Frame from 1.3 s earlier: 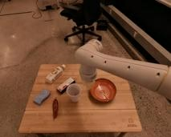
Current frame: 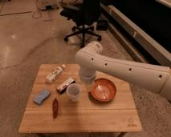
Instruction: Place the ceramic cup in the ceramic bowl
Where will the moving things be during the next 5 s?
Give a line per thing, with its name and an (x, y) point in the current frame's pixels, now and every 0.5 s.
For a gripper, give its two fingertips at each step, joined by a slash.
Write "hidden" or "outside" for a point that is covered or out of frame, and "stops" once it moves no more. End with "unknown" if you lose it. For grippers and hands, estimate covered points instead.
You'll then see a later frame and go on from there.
translucent white cup: (74, 92) (74, 92) (74, 92) (74, 92) (74, 92) (74, 92) (75, 93) (76, 92) (77, 90) (80, 87) (83, 83)
robot's right gripper: (90, 94)/(79, 81) (85, 97)/(71, 84) (84, 100)/(70, 88) (83, 101)/(69, 89) (83, 102)/(69, 91) (80, 101)/(71, 93) (77, 98)/(75, 97) (82, 98)/(76, 93) (83, 95)/(77, 89) (86, 91)/(80, 85) (88, 87)/(82, 82)

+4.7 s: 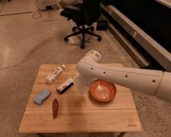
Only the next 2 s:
translucent white cup: (81, 85) (84, 82) (87, 81) (92, 80) (103, 89)
robot's right gripper: (86, 90)/(80, 84) (90, 86)/(84, 80) (93, 85)/(88, 79) (97, 83)/(91, 77) (102, 84)/(96, 78)

